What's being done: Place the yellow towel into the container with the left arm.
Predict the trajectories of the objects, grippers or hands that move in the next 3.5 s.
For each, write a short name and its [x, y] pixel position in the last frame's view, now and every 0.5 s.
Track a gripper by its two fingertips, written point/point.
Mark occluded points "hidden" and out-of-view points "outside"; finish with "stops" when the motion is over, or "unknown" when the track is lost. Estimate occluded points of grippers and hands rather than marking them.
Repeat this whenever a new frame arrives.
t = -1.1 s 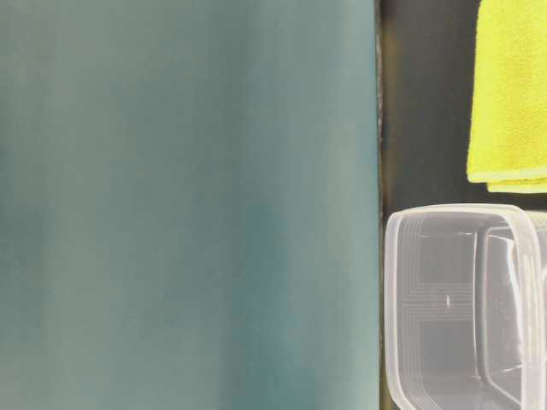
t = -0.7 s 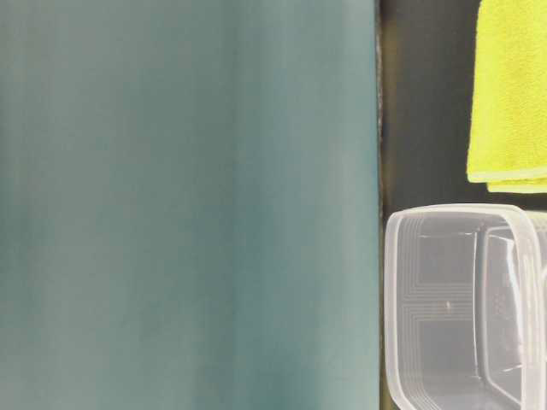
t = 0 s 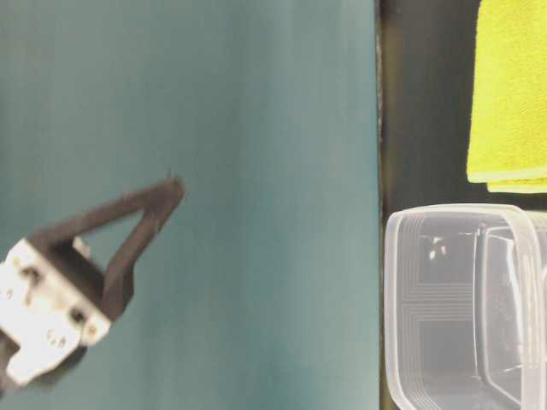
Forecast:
yellow towel: [516, 92] [516, 92] [516, 92] [456, 86] [395, 81] [269, 169] [338, 293] [389, 306]
robot gripper: [180, 187]/[176, 181] [340, 89]/[336, 81] [541, 79]/[538, 73] [457, 72]/[453, 67] [369, 66]/[366, 62] [233, 190]/[229, 186] [301, 321]/[297, 316] [340, 335]/[337, 330]

